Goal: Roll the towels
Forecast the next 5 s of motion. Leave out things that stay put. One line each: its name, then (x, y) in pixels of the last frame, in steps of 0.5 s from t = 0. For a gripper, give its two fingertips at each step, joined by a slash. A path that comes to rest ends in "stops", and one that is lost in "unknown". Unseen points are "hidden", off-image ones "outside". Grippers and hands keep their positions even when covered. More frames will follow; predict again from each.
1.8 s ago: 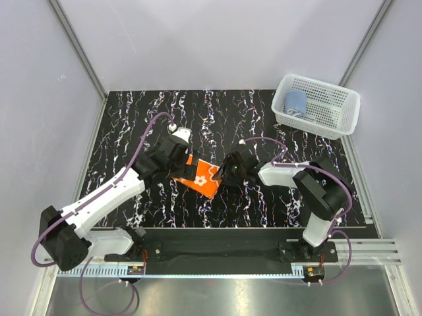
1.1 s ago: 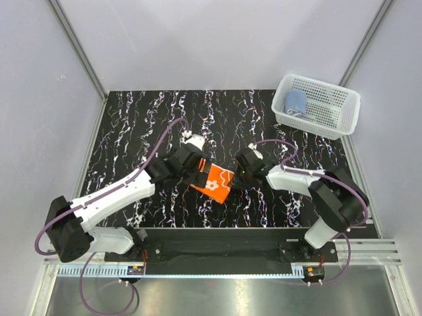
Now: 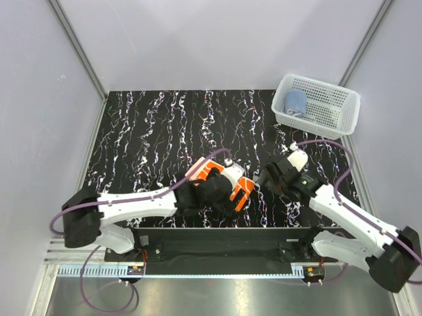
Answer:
orange patterned towel: (220, 184) (220, 183) (220, 183) (219, 183) (217, 182) (214, 180) (212, 179) (211, 179) (210, 178) stops
robot's left gripper: (218, 188)/(235, 202) (235, 199)/(249, 212) (233, 202)/(246, 214) (239, 206)/(242, 208) (232, 204)/(232, 204) (226, 200)/(226, 200) (223, 198)/(223, 198) (221, 195)/(221, 195) (217, 196)/(217, 196) (206, 194)/(206, 194) (209, 194)/(209, 193)
robot's right gripper: (261, 178)/(280, 188) (273, 181)/(291, 192) (273, 183)/(291, 194) (272, 185)/(289, 195) (253, 181)/(269, 190) (233, 179)/(247, 188) (235, 184)/(245, 189) (240, 182)/(240, 182) (246, 168)/(259, 173) (240, 171)/(247, 174) (220, 174)/(225, 176)

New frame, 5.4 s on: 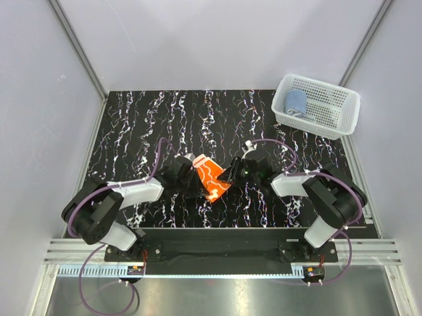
orange patterned towel: (207, 178) (208, 177) (208, 177) (208, 177) (208, 177) (208, 178) (208, 179) (213, 182) (218, 185) (216, 185) (212, 186)
robot's left gripper: (207, 193)/(208, 193) (190, 191)/(204, 189) (208, 185)/(222, 192) (211, 187)/(224, 196) (210, 189)/(221, 196) (211, 190)/(221, 196) (214, 193)/(222, 197) (218, 195)/(221, 197) (224, 198)/(226, 199) (219, 197)/(221, 197) (216, 196)/(217, 195)
robot's right gripper: (218, 178)/(222, 179) (219, 179)/(223, 180) (219, 179)/(223, 180) (220, 180)/(224, 181) (221, 180)/(225, 181) (224, 177)/(228, 178) (223, 172)/(227, 173) (230, 169)/(235, 170) (244, 157)/(251, 159) (237, 180)/(244, 183) (224, 184)/(232, 187)

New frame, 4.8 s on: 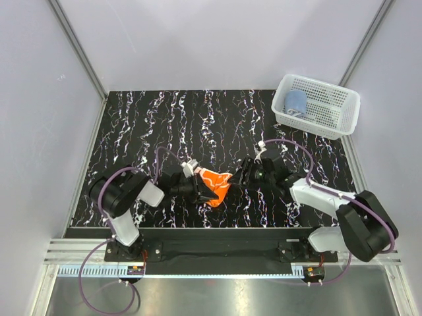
robot's left gripper: (217, 198)/(218, 197) (216, 195)/(216, 194) (215, 195)/(216, 193) (214, 197)/(216, 190) (209, 187)/(218, 185) (212, 195)/(221, 198) (217, 197)/(217, 198) (214, 199)/(214, 199) (213, 200)/(214, 200) (209, 200)/(209, 200) (202, 200)/(211, 201)
robot's right gripper: (228, 181)/(236, 184) (221, 184)/(229, 187) (215, 188)/(219, 189) (220, 187)/(222, 187) (225, 188)/(228, 188) (224, 188)/(227, 188) (221, 188)/(231, 189) (231, 173)/(247, 176) (228, 173)/(241, 177) (215, 186)/(224, 189) (219, 188)/(220, 189)

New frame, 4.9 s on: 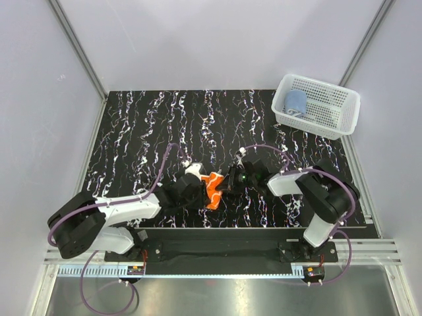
orange patterned towel: (211, 190) (220, 195) (222, 197) (222, 197) (220, 197) (215, 193) (212, 193) (210, 193) (207, 194) (205, 194) (212, 182)
robot's left gripper: (204, 200)/(210, 201) (206, 192)/(222, 199) (223, 200)/(237, 211) (225, 204)/(234, 210) (223, 207)/(226, 208) (215, 202)/(218, 203) (212, 200)/(214, 200) (210, 200)/(212, 200) (209, 200)/(210, 199) (209, 200)/(210, 199) (202, 193)/(211, 190)
robot's right gripper: (217, 189)/(218, 189) (231, 194)/(232, 194) (232, 195)/(233, 195) (232, 196)/(234, 196) (227, 191)/(243, 194) (234, 155)/(250, 162) (228, 180)/(240, 187) (212, 187)/(222, 193) (202, 191)/(210, 196) (204, 194)/(205, 196) (205, 185)/(208, 186)

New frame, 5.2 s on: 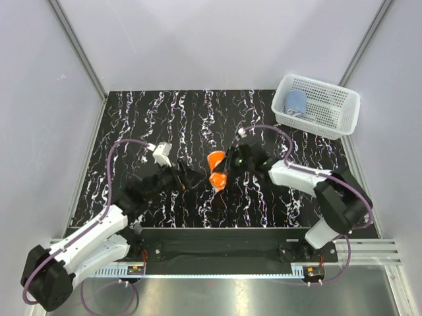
orange patterned towel: (218, 171) (273, 112) (309, 94) (315, 106) (312, 111) (310, 111) (312, 111) (313, 110) (307, 109) stops
robot's left gripper: (190, 175)/(204, 175) (163, 171)/(183, 172) (148, 173)/(171, 175) stops
robot's right gripper: (216, 171)/(219, 172) (271, 108)/(273, 110) (313, 93)/(315, 95) (310, 110)/(312, 113) (311, 115)/(313, 117) (306, 114)/(317, 119) (308, 109)/(322, 116) (307, 106)/(320, 113) (308, 113)/(310, 114) (307, 112)/(312, 116) (311, 101)/(318, 105)

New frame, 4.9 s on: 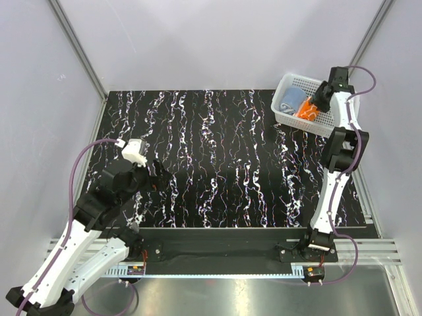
robot's left gripper: (148, 172)/(171, 174) (148, 172)/(170, 174) (145, 171)/(168, 172) (130, 166)/(154, 163) (124, 166)/(147, 161) (122, 163)/(144, 158) (121, 156)/(143, 152) stops
robot's right gripper: (310, 105)/(316, 109) (310, 100)/(322, 107) (302, 126)/(322, 137) (289, 145)/(307, 153) (287, 151)/(303, 159) (286, 150)/(303, 158) (285, 152)/(303, 160) (289, 152)/(309, 157) (292, 141)/(318, 142) (296, 148)/(321, 153) (302, 152)/(322, 160)

